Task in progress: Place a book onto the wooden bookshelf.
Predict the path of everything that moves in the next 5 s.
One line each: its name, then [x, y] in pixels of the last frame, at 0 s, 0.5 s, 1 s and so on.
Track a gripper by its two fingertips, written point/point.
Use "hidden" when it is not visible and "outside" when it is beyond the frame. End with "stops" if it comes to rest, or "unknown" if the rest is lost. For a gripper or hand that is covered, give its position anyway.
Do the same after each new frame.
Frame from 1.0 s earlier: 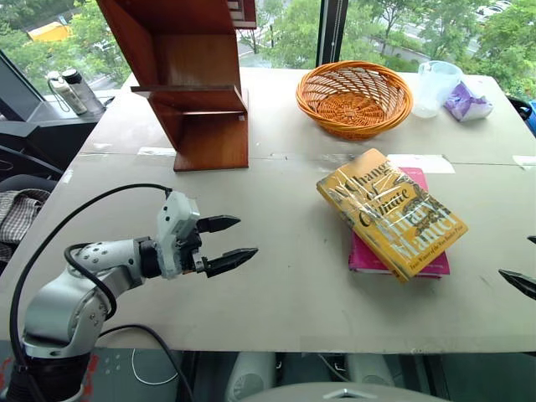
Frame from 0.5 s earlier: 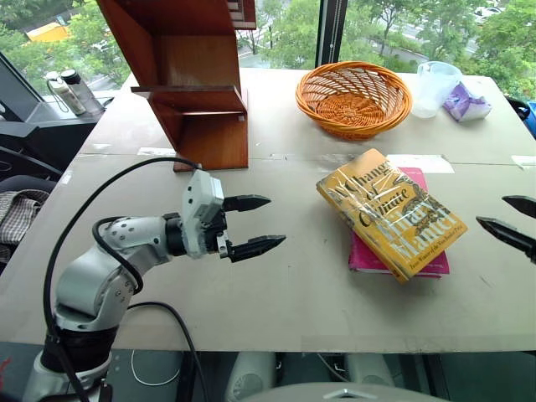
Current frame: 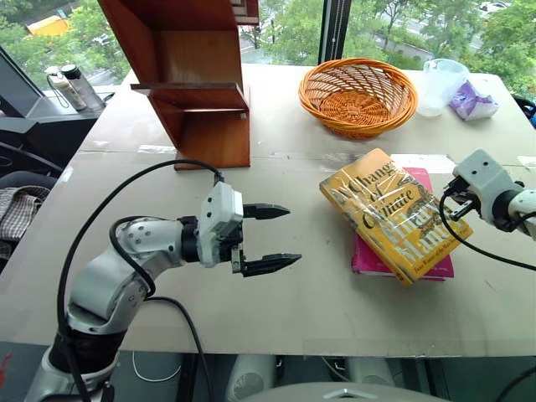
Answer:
yellow hardcover book: [395, 214] [377, 215] [371, 216] [364, 215] [364, 213] [346, 182] [309, 93] [246, 43] [197, 59] [189, 75] [198, 77]
left gripper: [291, 211]/[302, 255] [277, 213]/[291, 255] [271, 223]/[289, 242] [302, 224]/[315, 207] [344, 222]/[354, 209] [325, 195]/[333, 185] [290, 118]/[296, 114] [243, 52]/[243, 29] [213, 65]/[209, 40] [204, 79]/[207, 55] [277, 104]/[299, 152]
right gripper: [442, 193]/[437, 208] [418, 201]/[414, 213] [456, 203]/[446, 216] [504, 230]/[472, 271] [485, 231]/[452, 281] [466, 198]/[437, 250] [482, 132]/[451, 175] [500, 102]/[464, 143] [495, 101]/[460, 145] [492, 100]/[459, 145] [494, 125]/[464, 167]

